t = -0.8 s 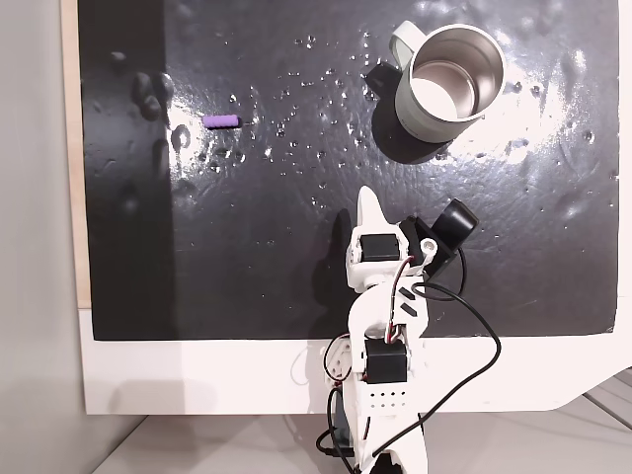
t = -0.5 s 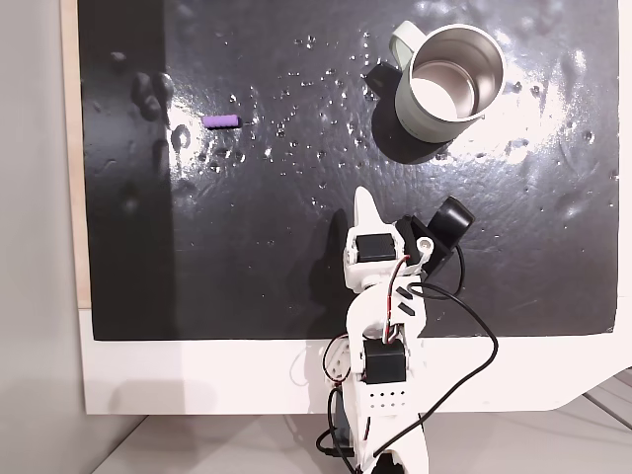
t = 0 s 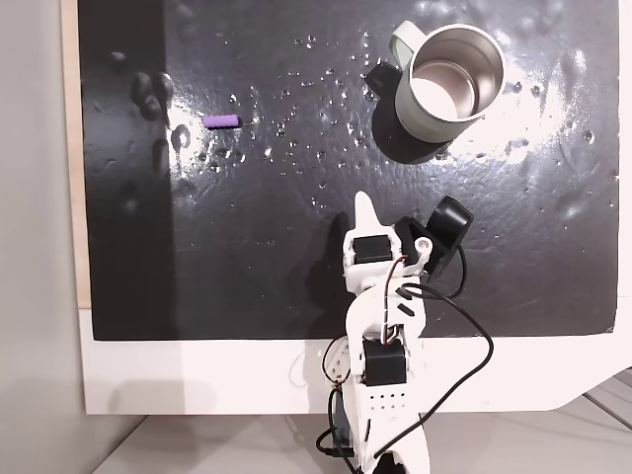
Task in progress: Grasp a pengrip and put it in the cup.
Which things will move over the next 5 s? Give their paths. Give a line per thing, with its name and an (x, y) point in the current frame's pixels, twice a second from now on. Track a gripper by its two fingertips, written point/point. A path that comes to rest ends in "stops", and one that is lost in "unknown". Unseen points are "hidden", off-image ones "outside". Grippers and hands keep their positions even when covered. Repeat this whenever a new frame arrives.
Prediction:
purple pen grip: (221, 121) (221, 121) (221, 121) (221, 121) hidden hidden hidden hidden hidden (332, 75) (452, 88)
gripper: (368, 195)/(368, 195) (333, 198)/(333, 198) (287, 161)/(287, 161) (241, 127)/(241, 93) (220, 129)/(221, 81) (230, 134)/(231, 96) (229, 132)/(229, 118) (215, 114)/(215, 112) (216, 81)/(216, 79) (343, 80)/(344, 77) (471, 96)/(472, 94)

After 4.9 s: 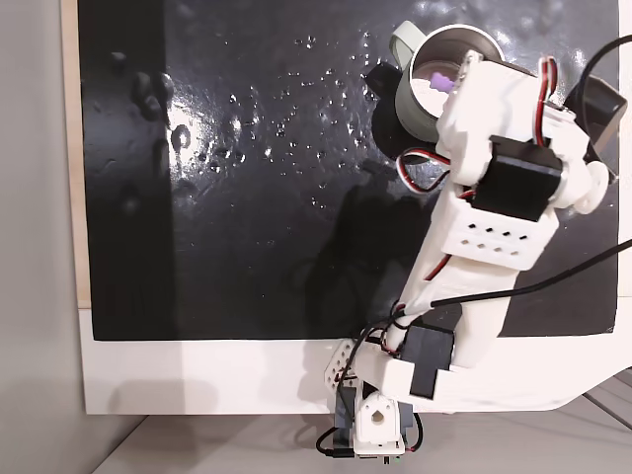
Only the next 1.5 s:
purple pen grip: (453, 87) (448, 91) (443, 95) (440, 98)
gripper: (455, 94)/(456, 92) (489, 88)/(491, 85) (487, 88)/(521, 23) unknown

